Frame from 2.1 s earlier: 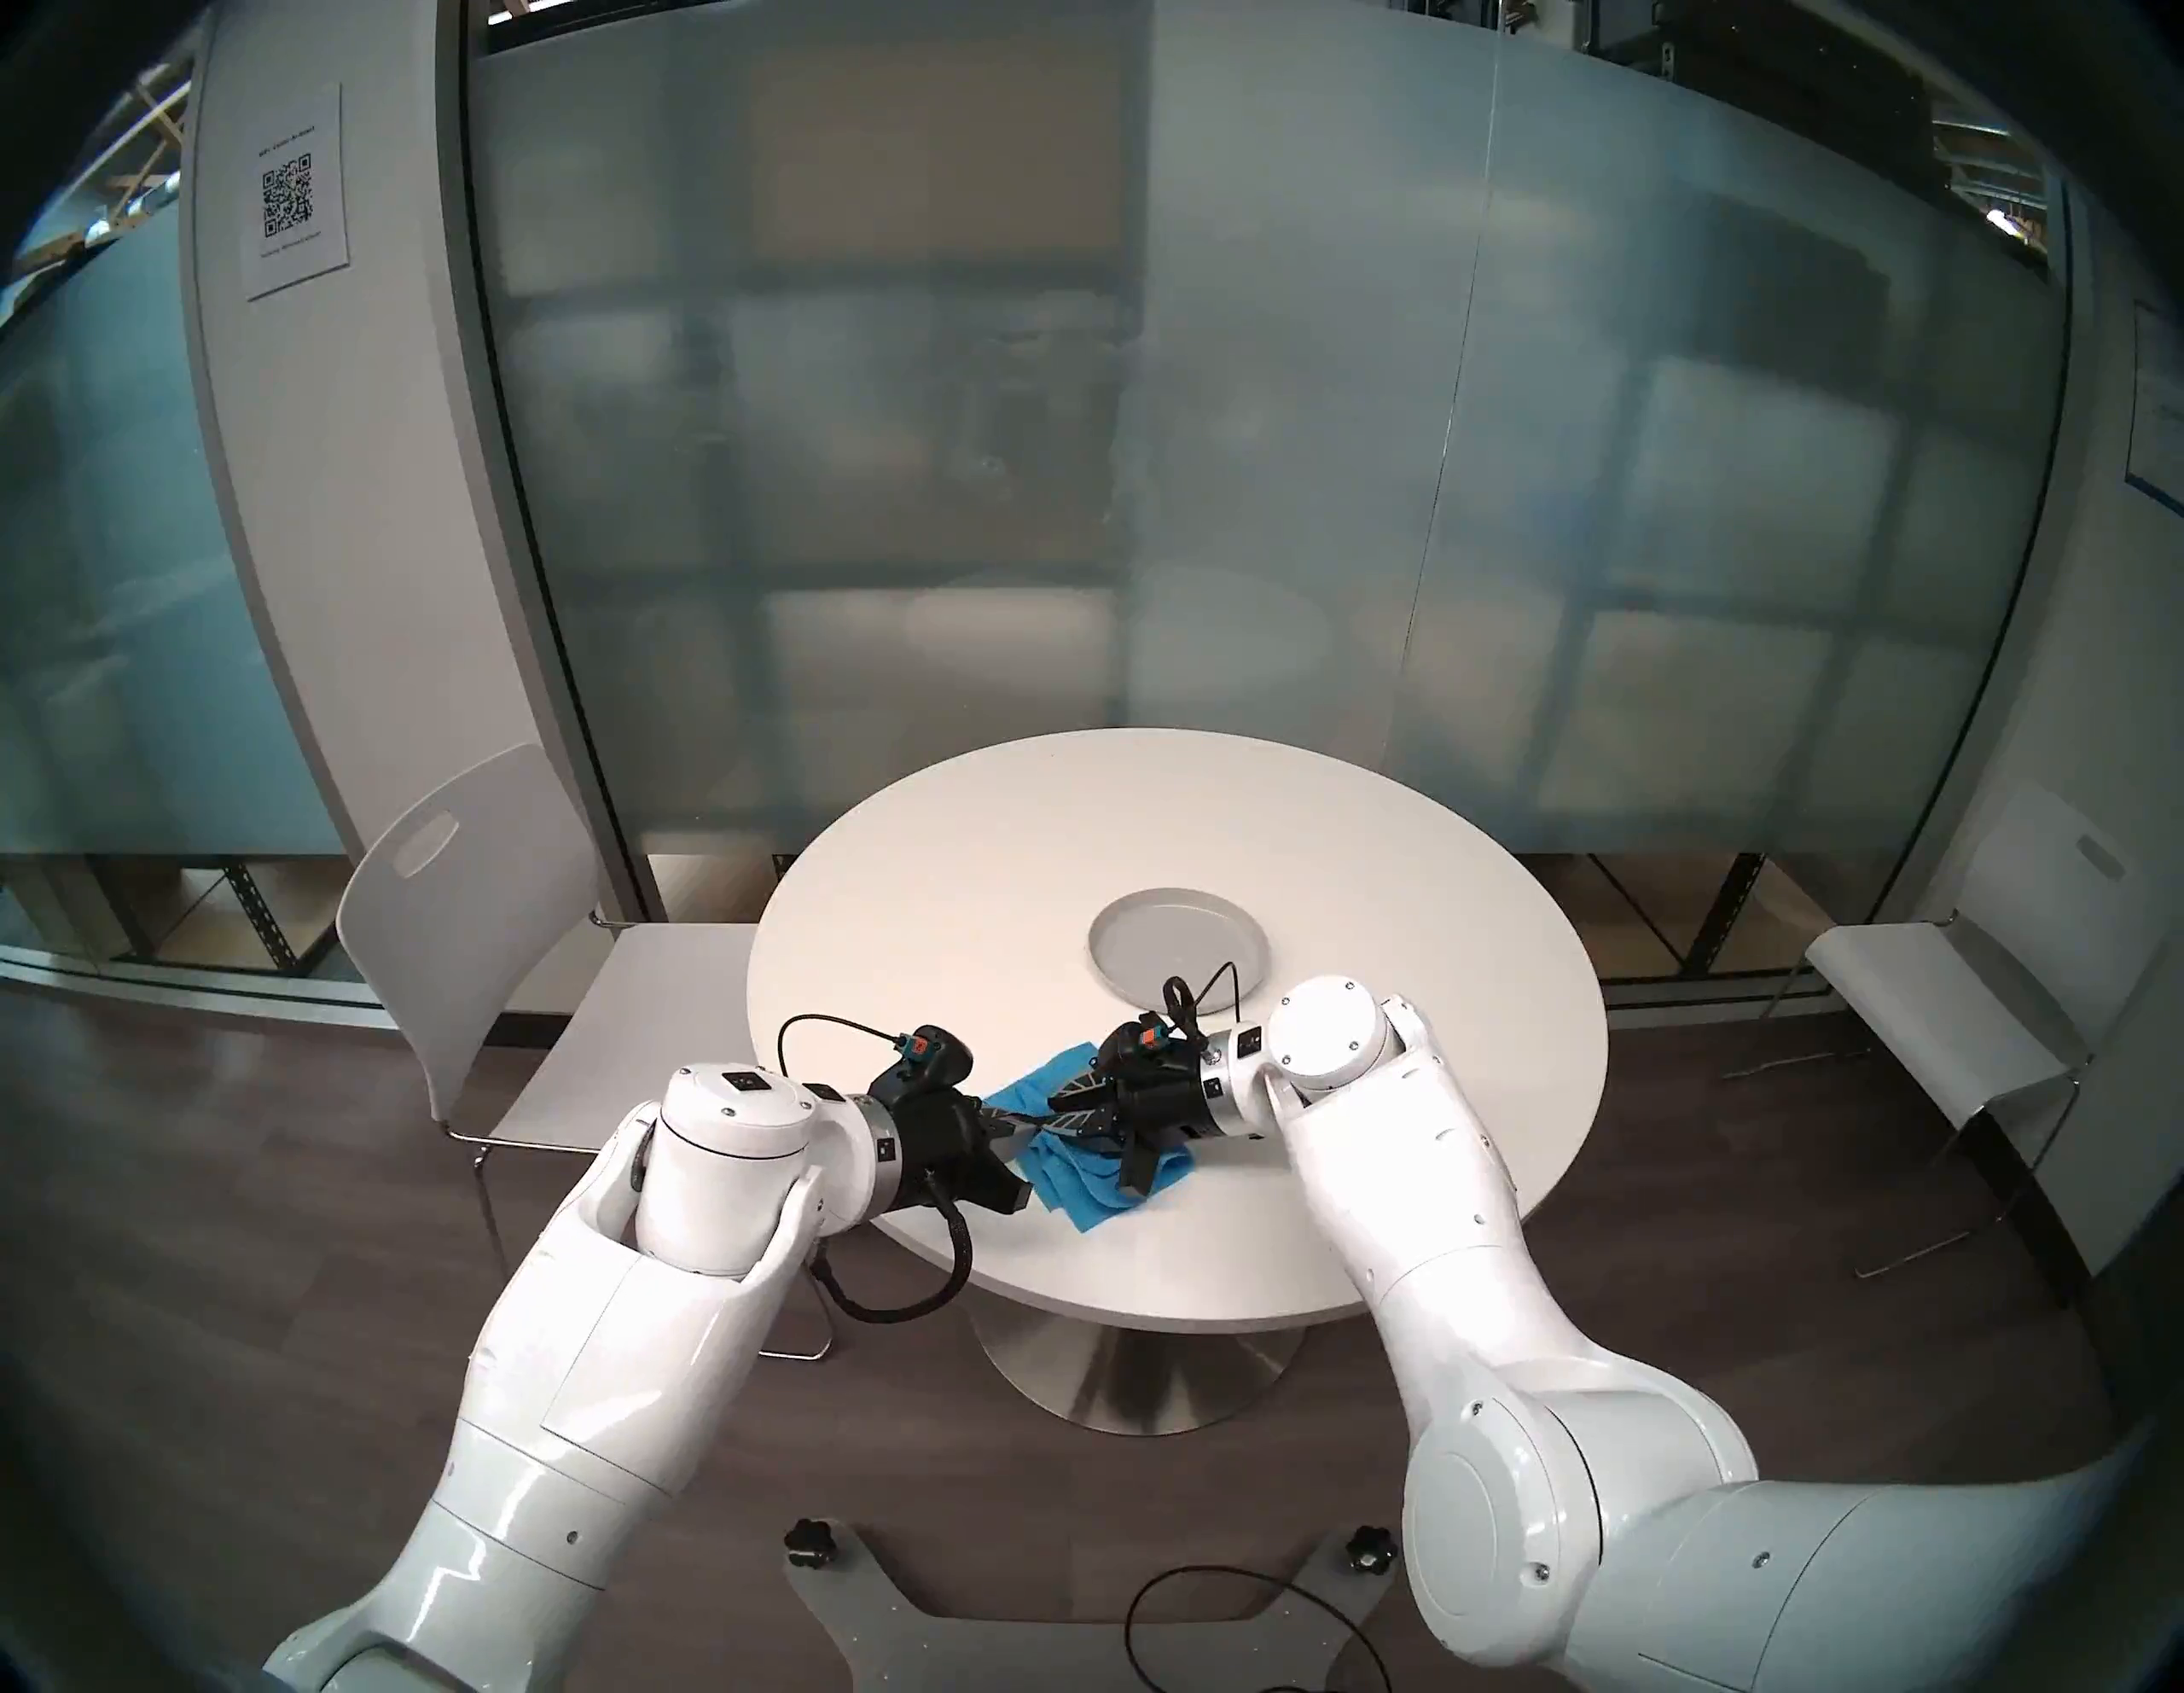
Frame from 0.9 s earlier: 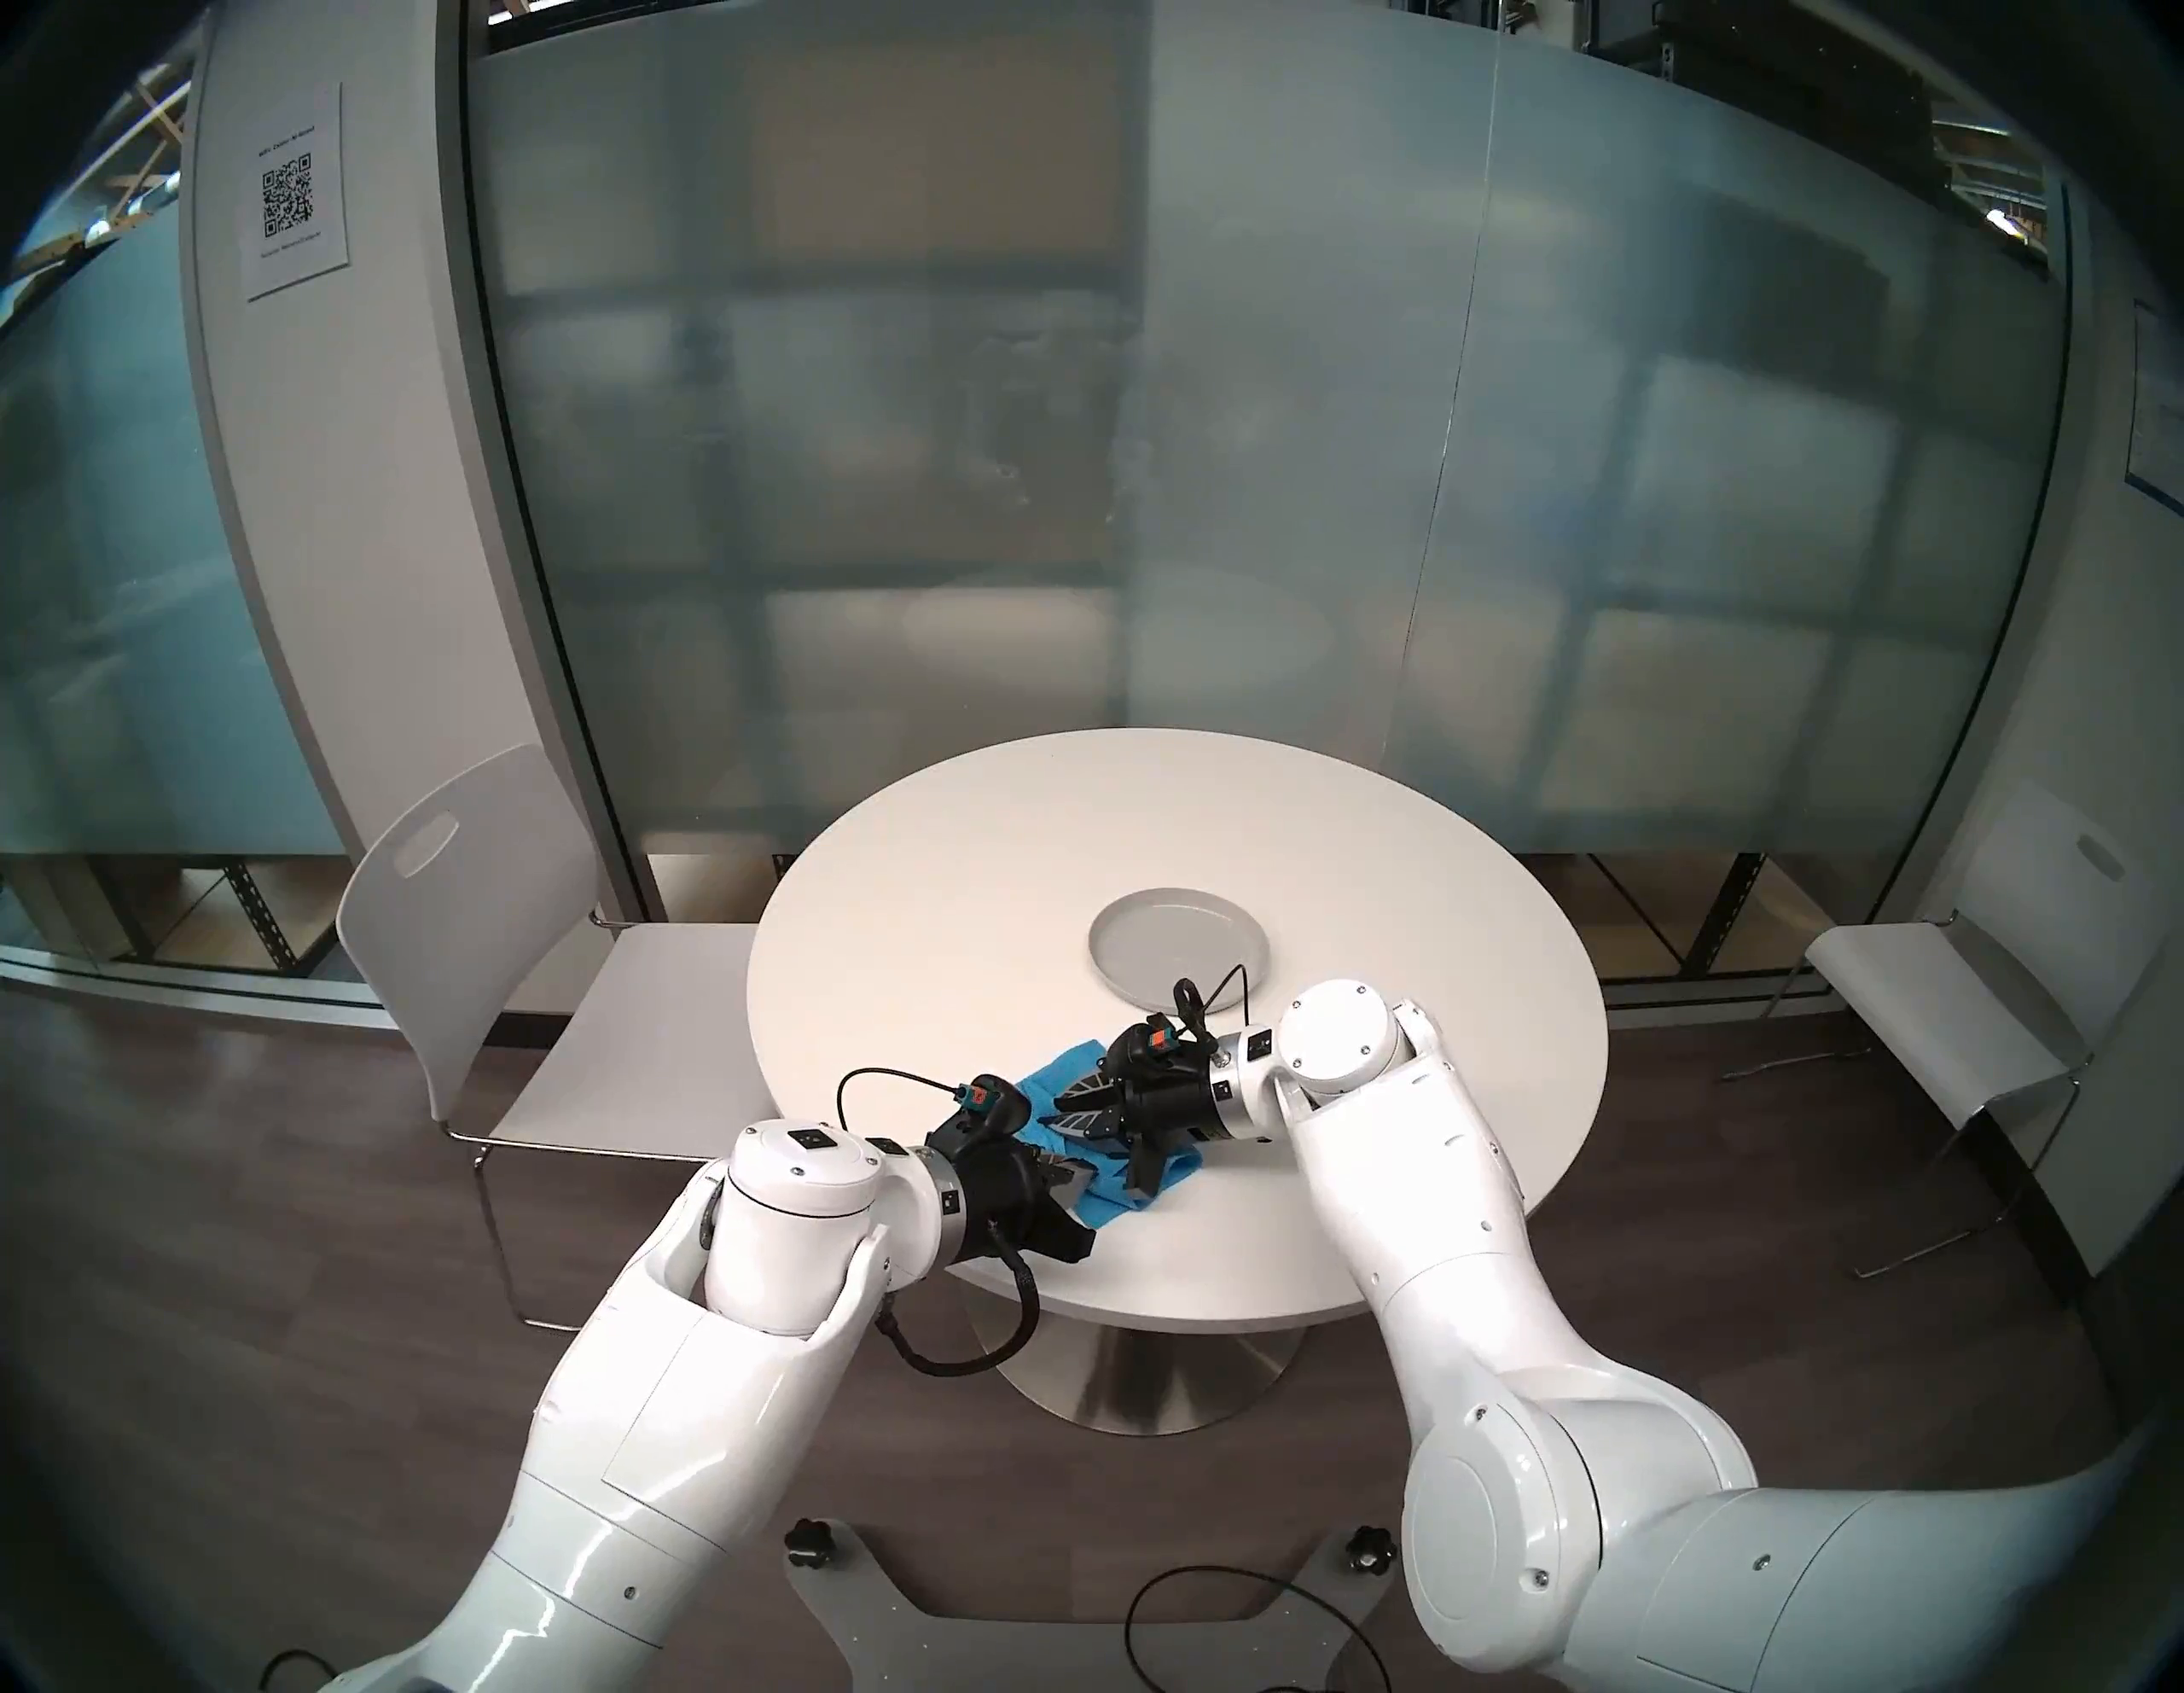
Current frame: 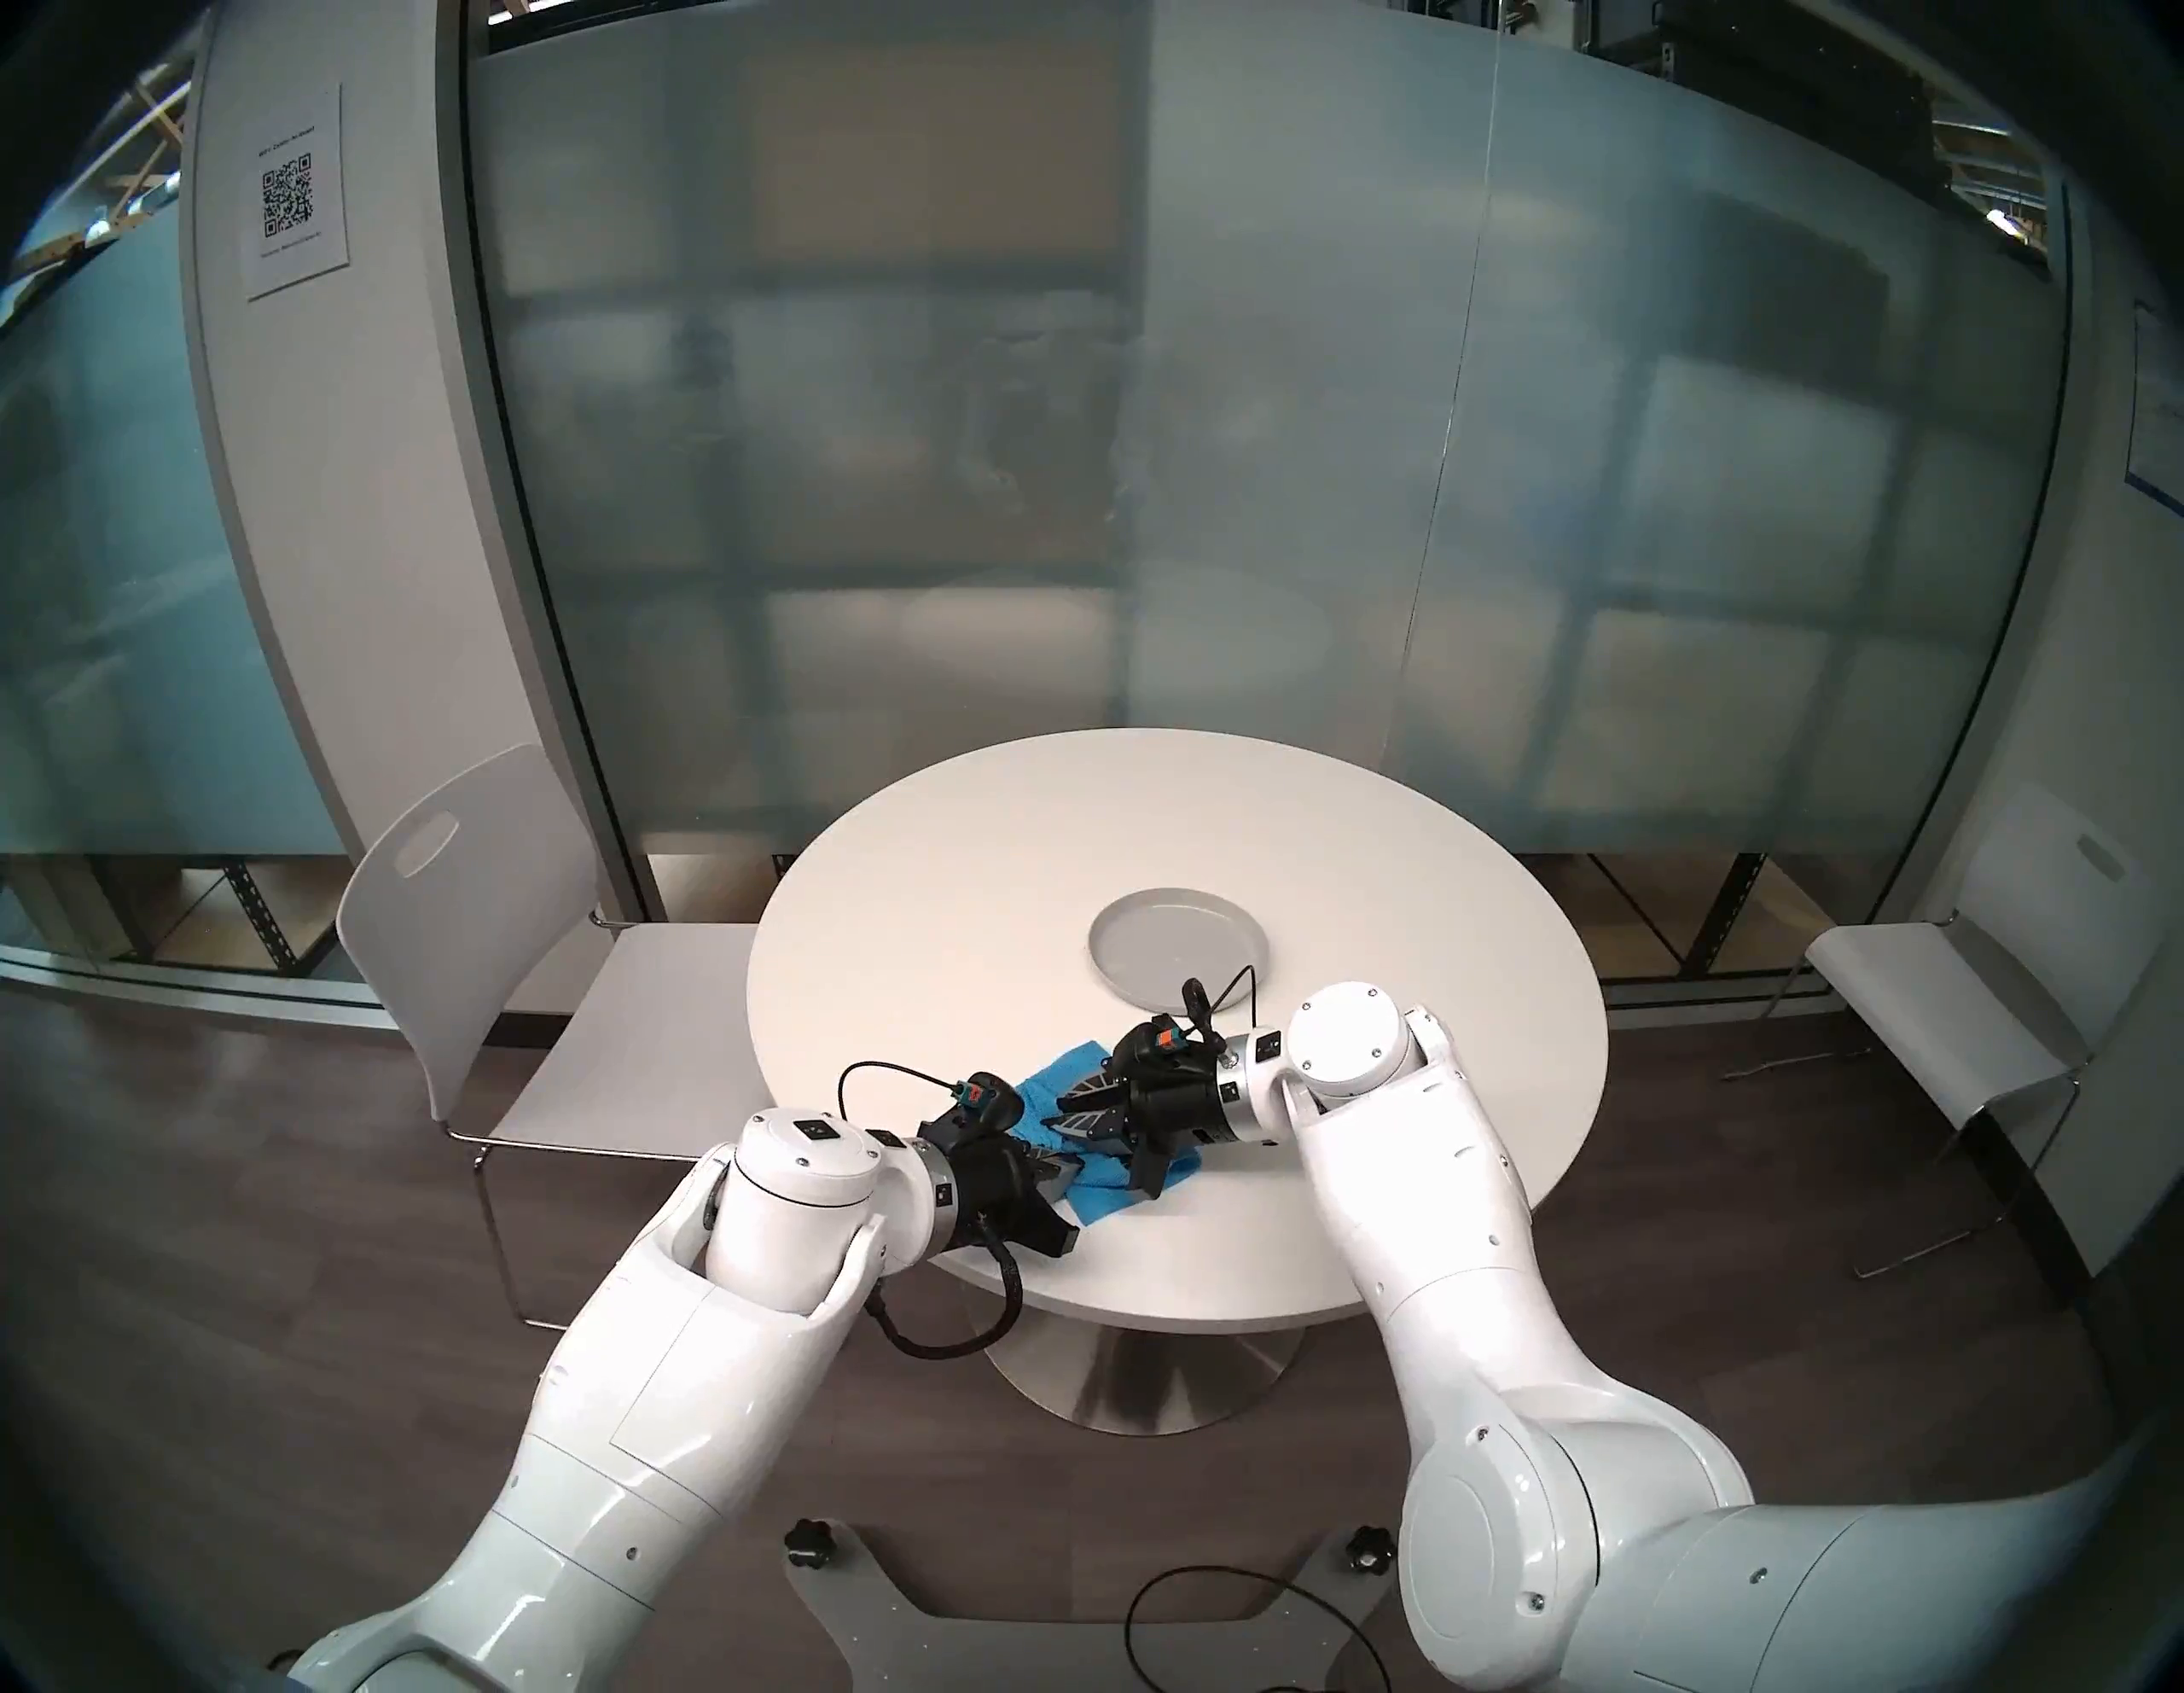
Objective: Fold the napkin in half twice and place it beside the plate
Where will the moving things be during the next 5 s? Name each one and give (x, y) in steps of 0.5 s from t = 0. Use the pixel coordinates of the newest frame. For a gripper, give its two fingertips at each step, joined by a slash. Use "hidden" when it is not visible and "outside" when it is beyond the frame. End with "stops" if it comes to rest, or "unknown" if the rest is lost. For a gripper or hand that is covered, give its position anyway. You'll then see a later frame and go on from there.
robot's left gripper: (1077, 1161)/(1079, 1163) (1073, 1156)/(1076, 1157) (1067, 1154)/(1070, 1156) (1069, 1153)/(1071, 1155) (1071, 1153)/(1073, 1155) (1074, 1152)/(1077, 1154) (1070, 1152)/(1073, 1154) (1068, 1154)/(1071, 1155) (1061, 1155)/(1064, 1157) (1038, 1167)/(1040, 1169) (1021, 1167)/(1024, 1169)
robot's right gripper: (1053, 1103)/(1047, 1130) (1060, 1061)/(1052, 1096) (1047, 1074)/(1039, 1118) (1050, 1103)/(1044, 1147) (1077, 1074)/(1070, 1119) (1066, 1072)/(1063, 1124) (1061, 1033)/(1060, 1081) (1058, 984)/(1056, 1031) (1112, 1017)/(1109, 1057) (1138, 1010)/(1132, 1043) (1155, 991)/(1148, 1024)

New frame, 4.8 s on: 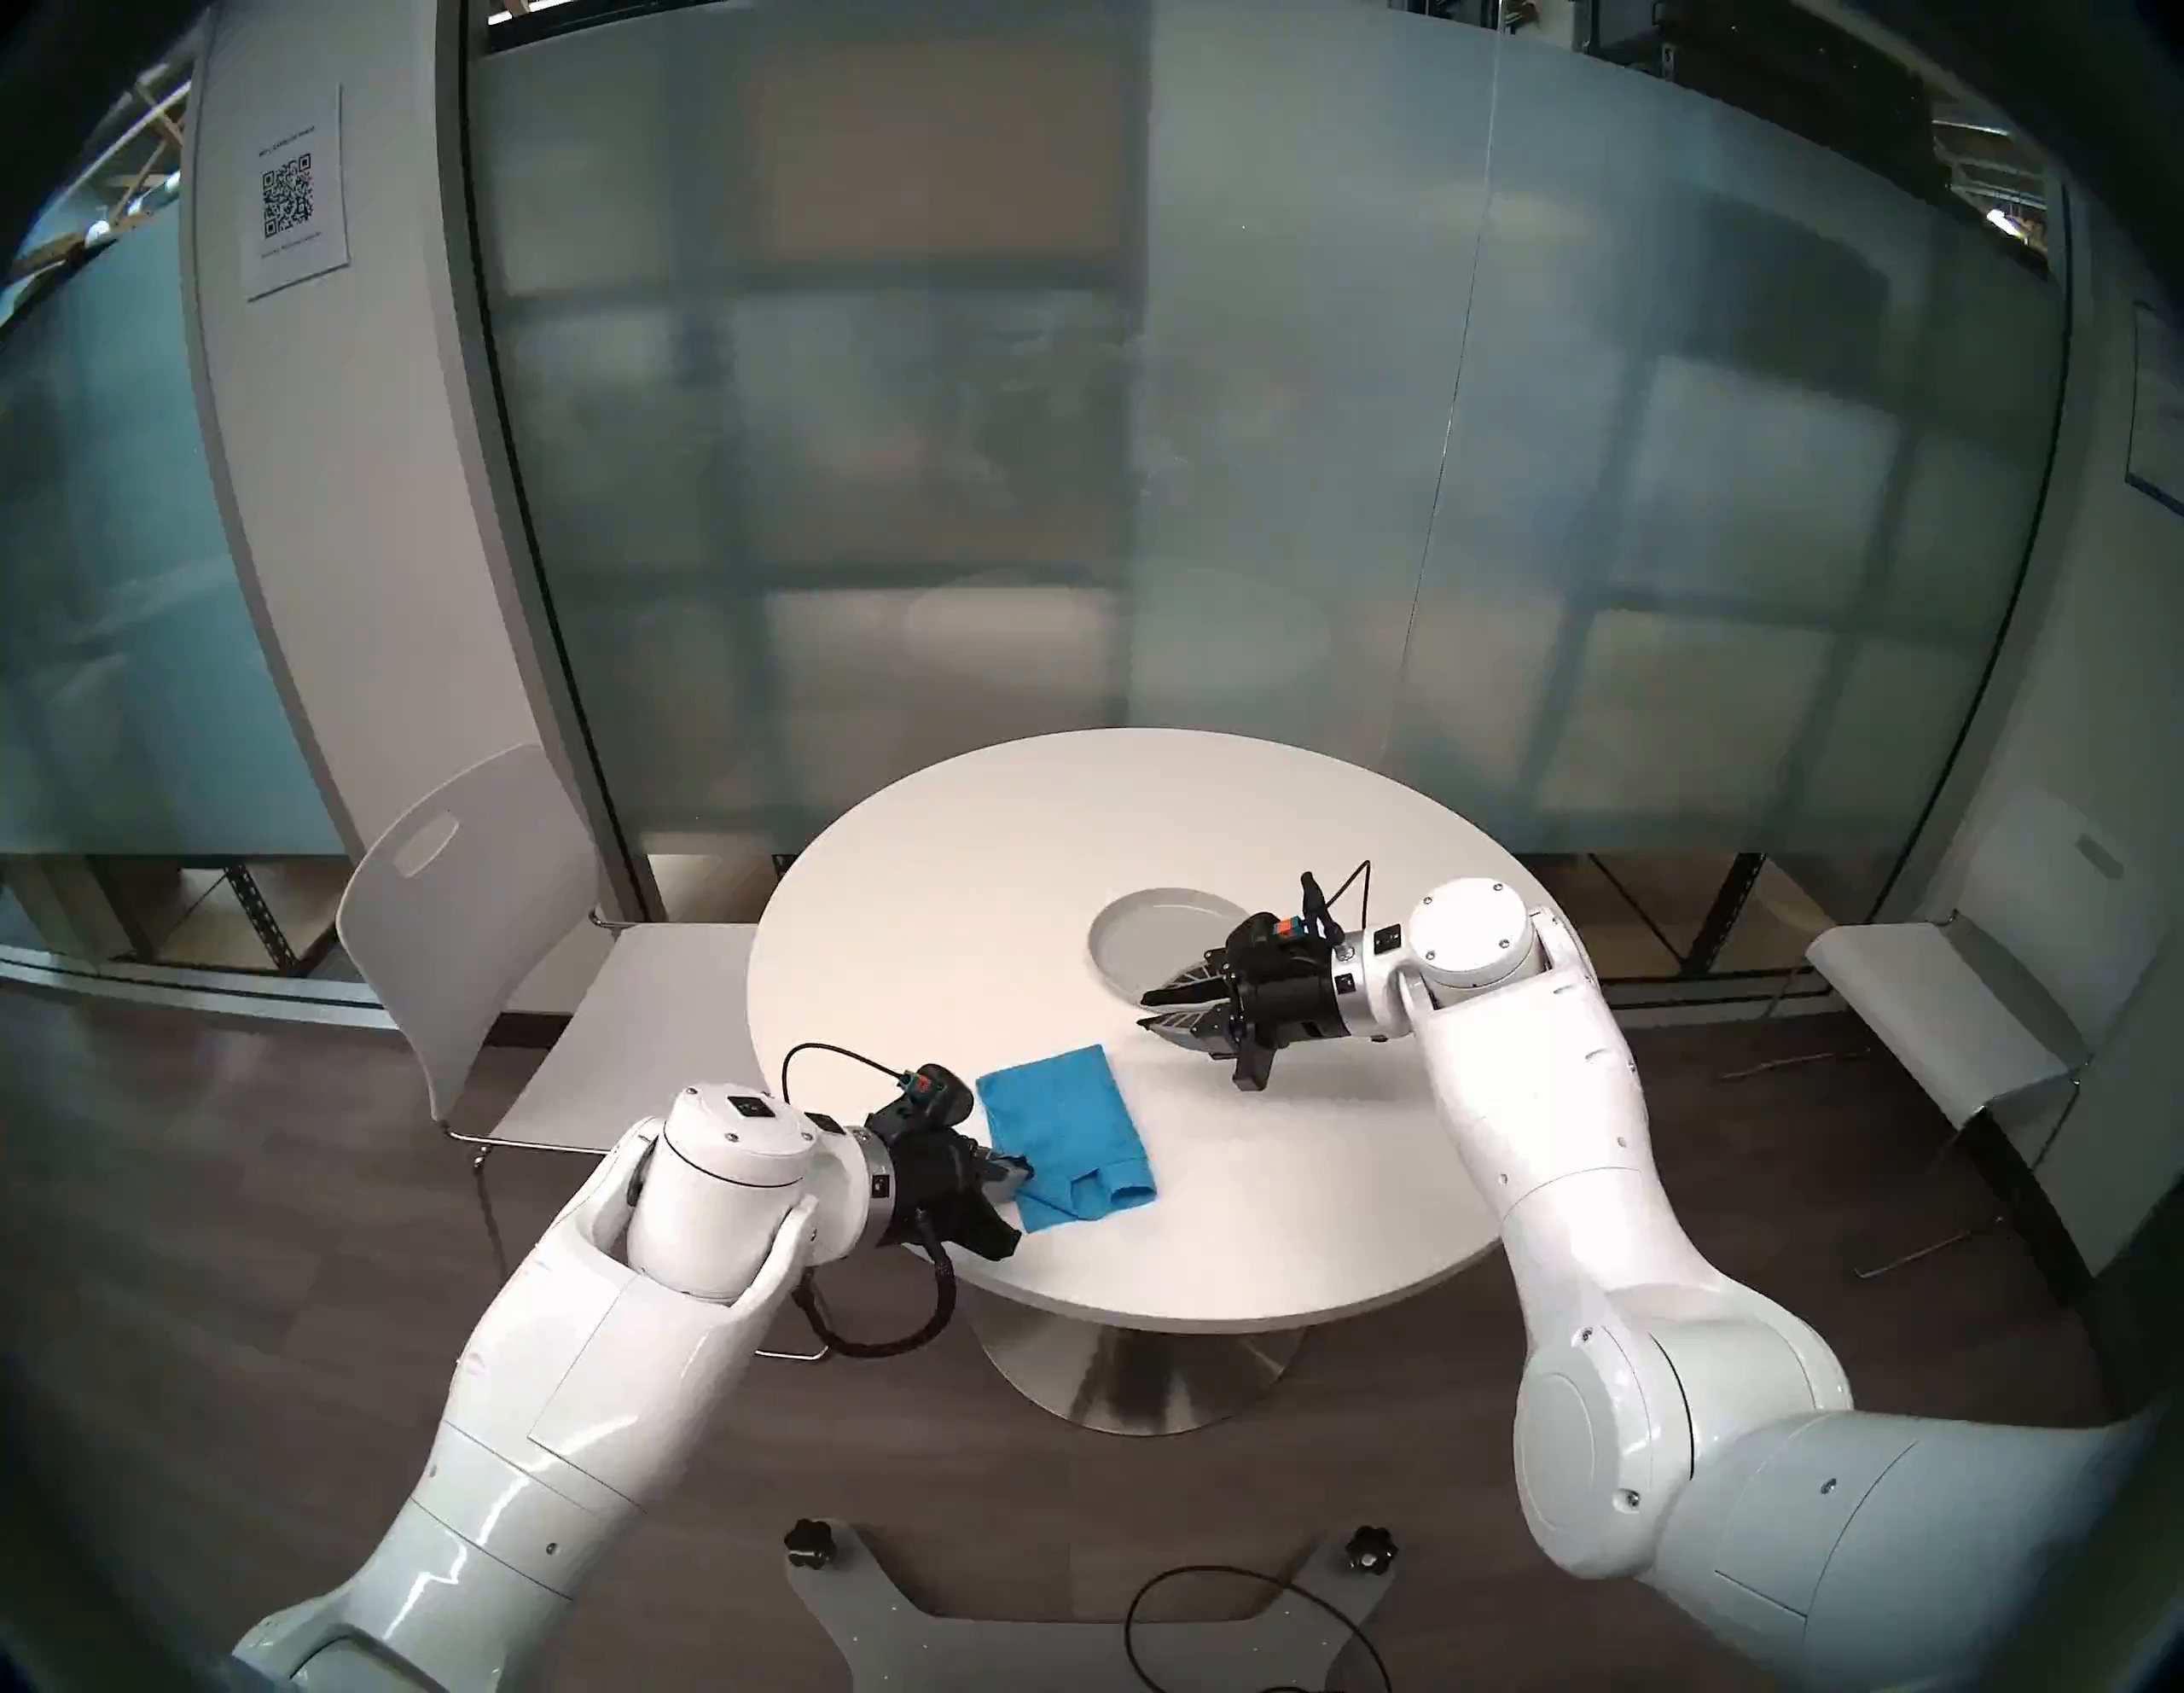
robot's left gripper: (1027, 1165)/(1030, 1167) (1009, 1151)/(1012, 1153) (1038, 1112)/(1040, 1114) (1055, 1064)/(1057, 1066) (1058, 1094)/(1060, 1095) (1059, 1106)/(1062, 1108) (1049, 1132)/(1052, 1133) (1035, 1131)/(1038, 1133) (1043, 1132)/(1046, 1134) (1041, 1114)/(1044, 1115) (1006, 1070)/(1010, 1072)
robot's right gripper: (1151, 996)/(1144, 1028) (1159, 987)/(1152, 1019) (1159, 988)/(1152, 1020) (1156, 992)/(1149, 1024) (1134, 1003)/(1128, 1035) (1117, 1024)/(1114, 1058) (1131, 1055)/(1131, 1089) (1110, 1085)/(1109, 1118) (1099, 1108)/(1101, 1142) stops

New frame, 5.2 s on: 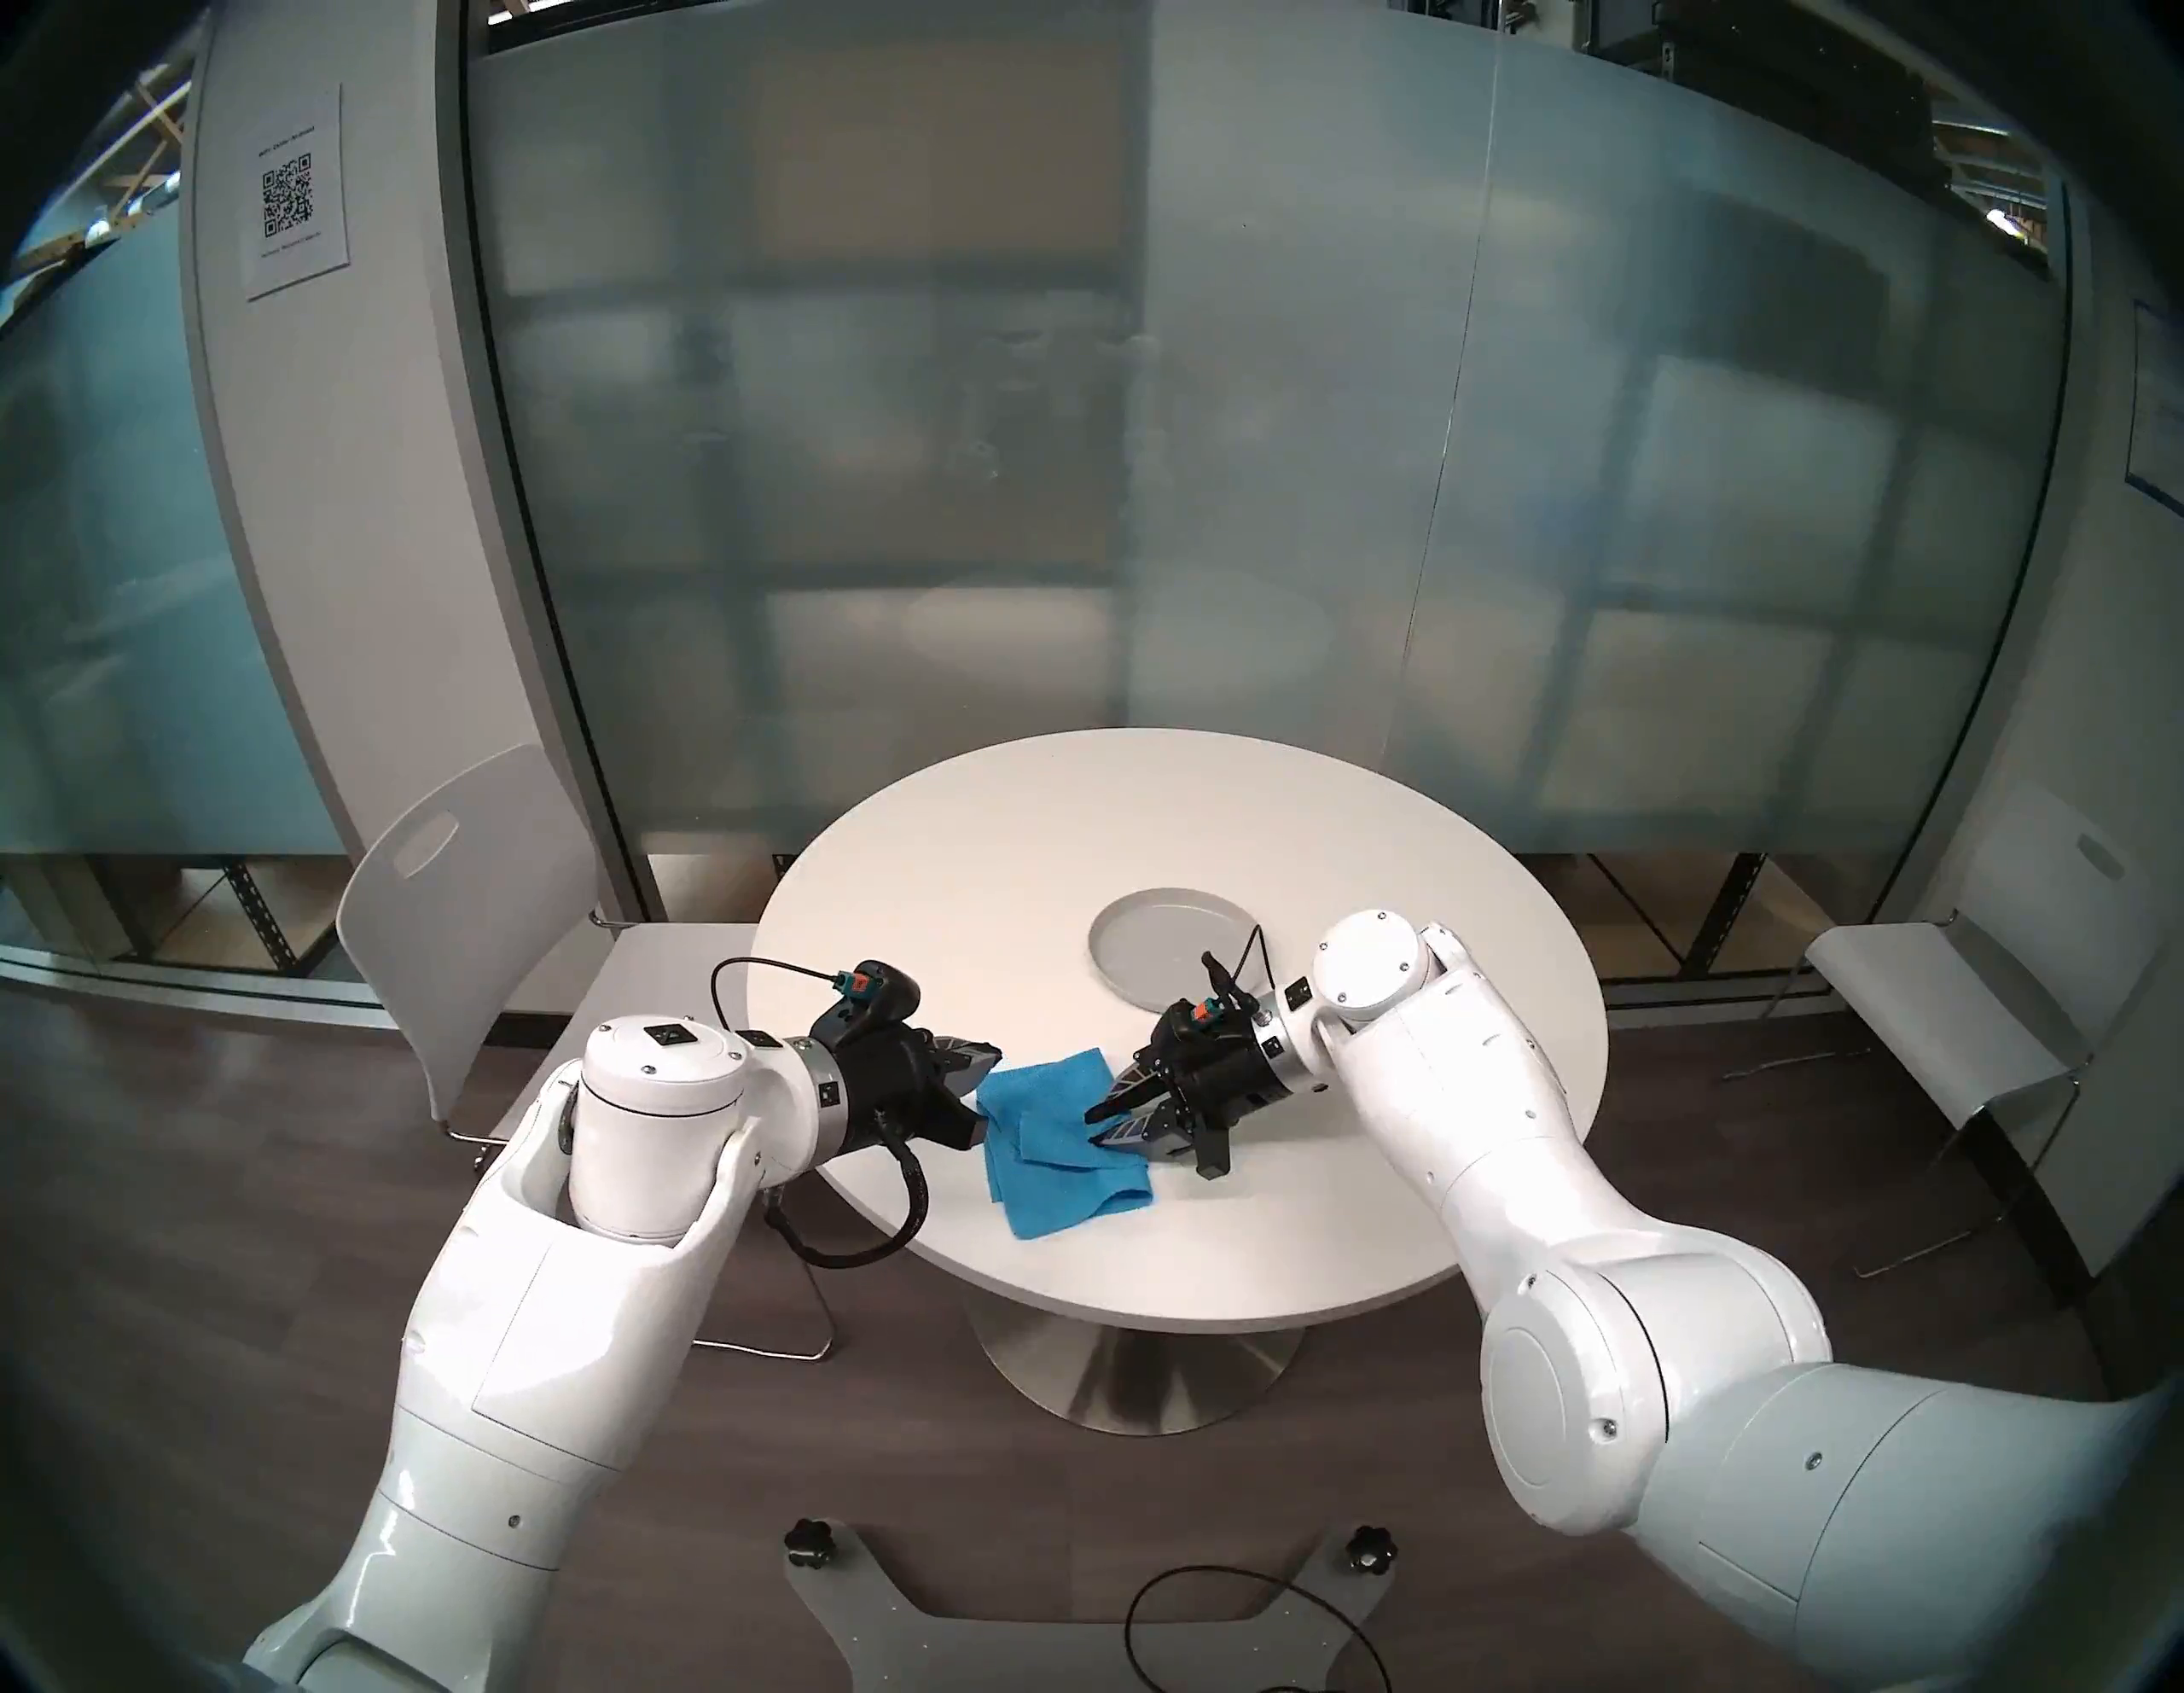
robot's left gripper: (995, 1049)/(999, 1051) (998, 993)/(1002, 995) (1020, 970)/(1024, 972) (1032, 960)/(1036, 962) (1014, 943)/(1018, 944) (1002, 946)/(1008, 947) (1002, 940)/(1008, 942) stops
robot's right gripper: (1095, 1111)/(1098, 1145) (1096, 1079)/(1097, 1118) (1107, 1033)/(1105, 1082) (1151, 975)/(1140, 1021) (1188, 960)/(1173, 1010) (1191, 964)/(1177, 1017) (1178, 968)/(1166, 1012) (1179, 964)/(1170, 1004) (1183, 963)/(1176, 1002) stops

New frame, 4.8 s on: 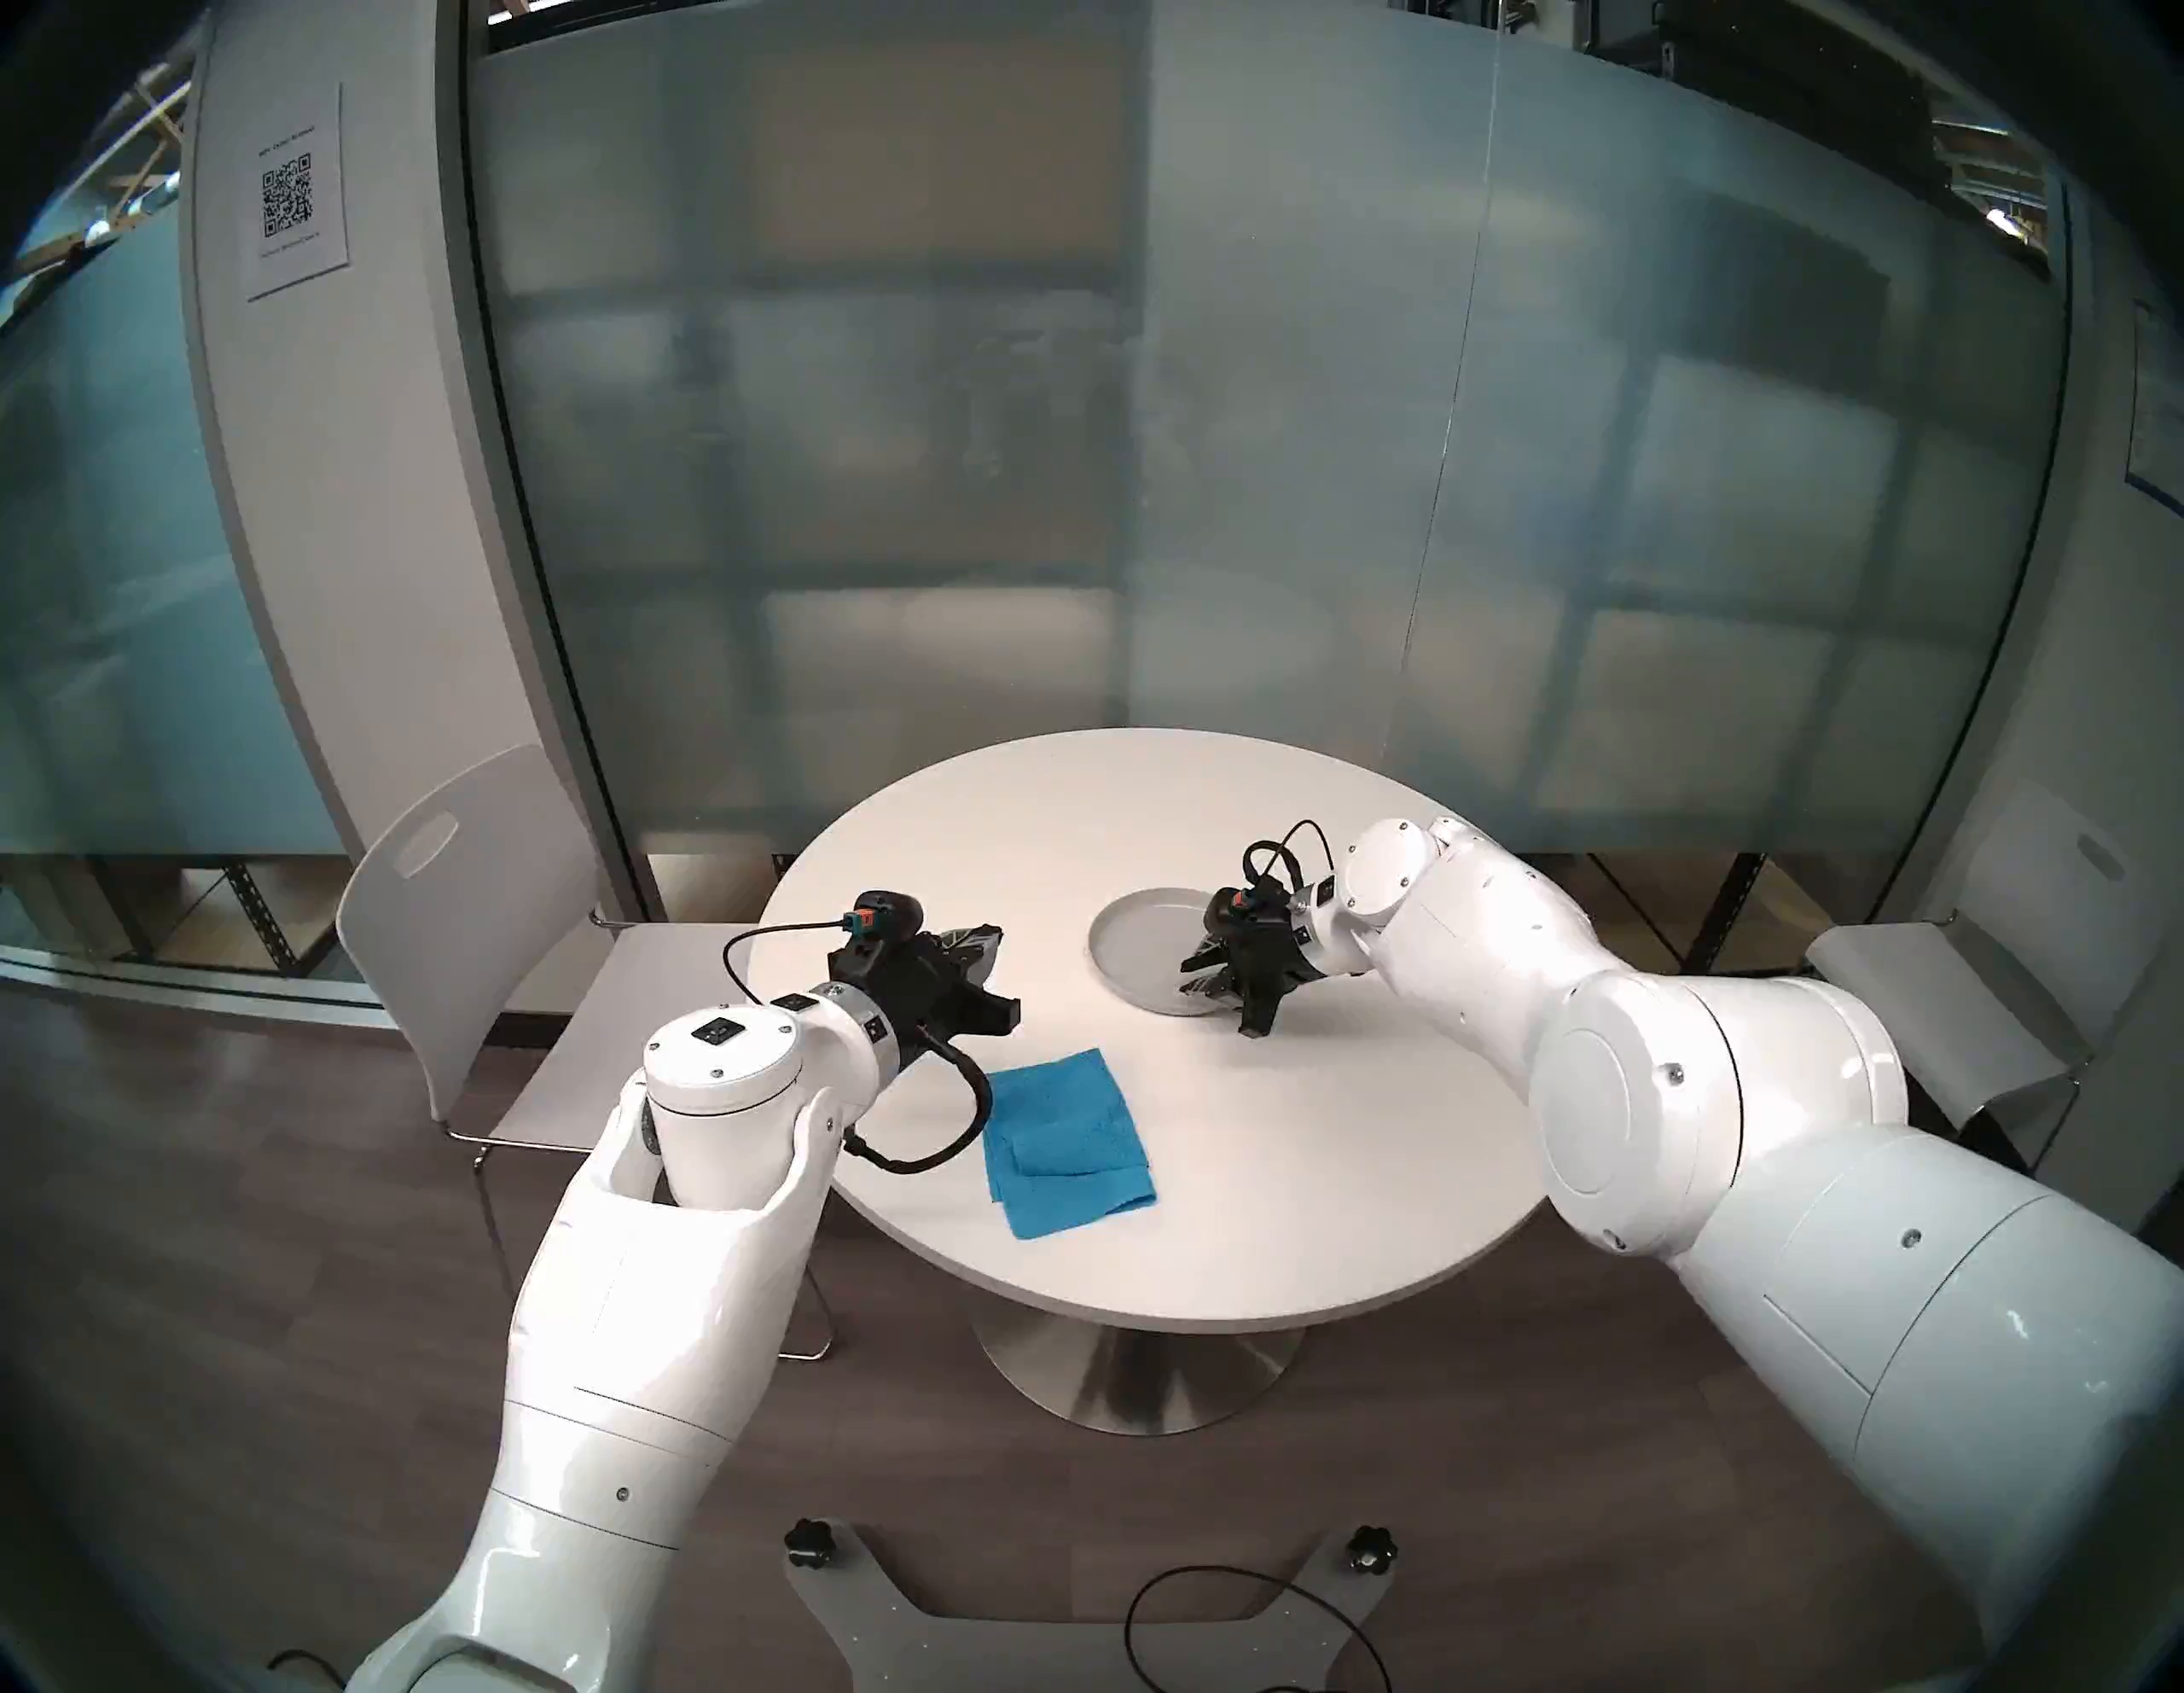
robot's right gripper: (1190, 962)/(1185, 993) (1190, 963)/(1186, 992) (1195, 973)/(1191, 993) (1192, 969)/(1190, 980) (1180, 957)/(1178, 984) (1168, 981)/(1168, 1009) (1168, 995)/(1170, 1023) (1167, 995)/(1168, 1021) (1162, 998)/(1164, 1023) (1164, 993)/(1166, 1018) (1180, 999)/(1184, 1024)

